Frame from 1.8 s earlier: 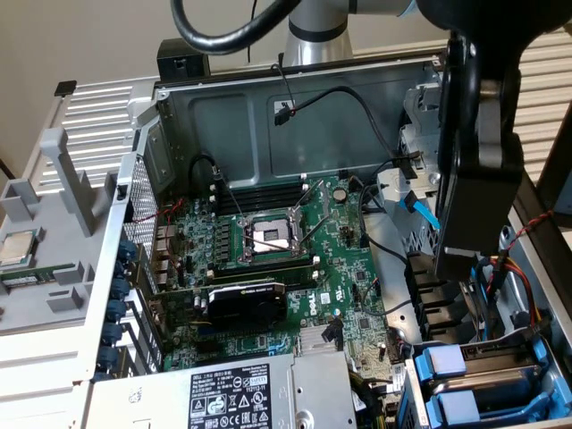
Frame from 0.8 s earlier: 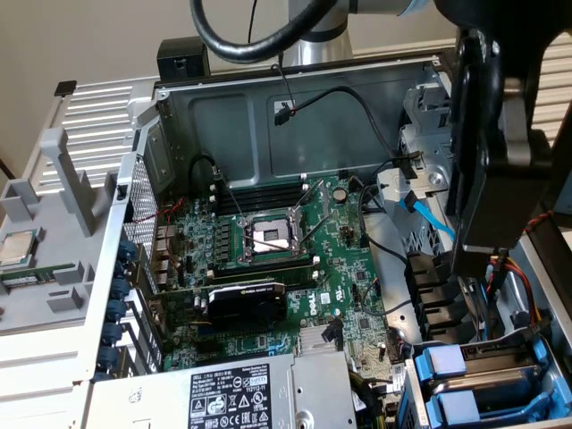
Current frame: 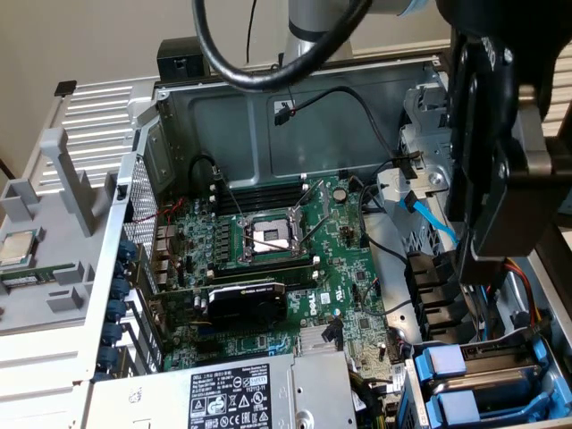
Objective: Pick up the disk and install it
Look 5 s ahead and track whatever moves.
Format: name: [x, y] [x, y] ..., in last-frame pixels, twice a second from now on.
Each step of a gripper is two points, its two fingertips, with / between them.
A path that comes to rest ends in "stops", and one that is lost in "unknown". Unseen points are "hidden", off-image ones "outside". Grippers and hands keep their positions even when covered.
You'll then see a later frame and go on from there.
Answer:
black two-finger gripper: [480, 282]/[465, 220] [484, 289]/[468, 226] [488, 296]/[471, 232] [492, 302]/[474, 238] [498, 303]/[477, 240] [500, 305]/[478, 242] [501, 307]/[477, 244] [506, 307]/[481, 246] [511, 308]/[485, 248] [515, 308]/[489, 251] [520, 309]/[493, 253]

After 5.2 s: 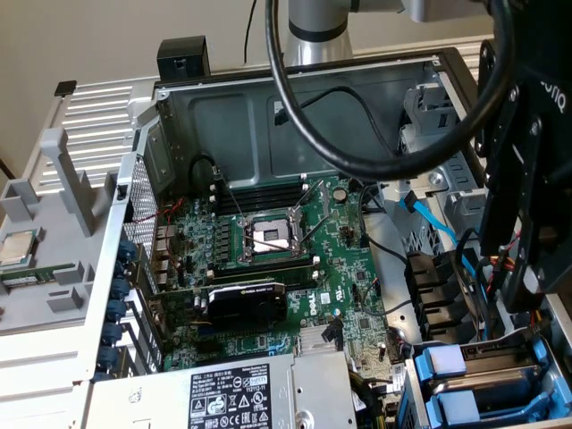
black two-finger gripper: [522, 309]/[495, 254] [524, 309]/[496, 252] [526, 309]/[497, 250] [528, 308]/[498, 248] [530, 307]/[500, 244] [534, 315]/[506, 249] [537, 320]/[509, 253] [537, 323]/[508, 256] [537, 326]/[507, 259] [538, 329]/[508, 263] [538, 333]/[508, 267]

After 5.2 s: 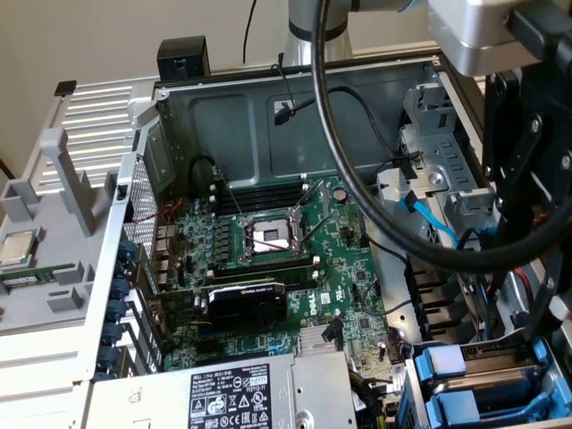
black two-finger gripper: [538, 334]/[509, 268] [538, 334]/[509, 269] [537, 334]/[509, 270] [537, 334]/[509, 271] [540, 336]/[512, 273] [542, 337]/[514, 275] [545, 339]/[517, 277] [548, 341]/[520, 280] [551, 343]/[523, 282] [554, 345]/[526, 284] [552, 349]/[526, 288]

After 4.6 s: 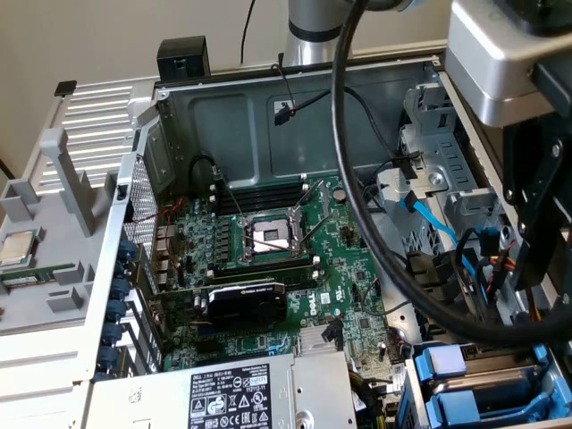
black two-finger gripper: [554, 346]/[526, 284] [552, 350]/[525, 289] [549, 357]/[524, 296] [545, 362]/[521, 301] [543, 367]/[518, 307] [542, 373]/[518, 314] [542, 380]/[520, 324] [545, 379]/[521, 324] stops

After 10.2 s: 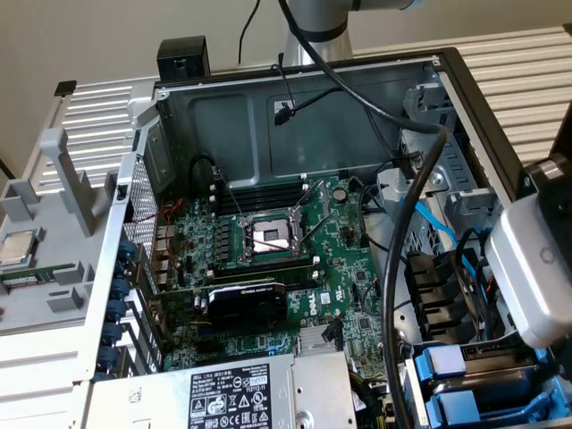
black two-finger gripper: [539, 383]/[517, 334] [536, 375]/[514, 328] [533, 369]/[511, 323] [532, 370]/[511, 324] stops

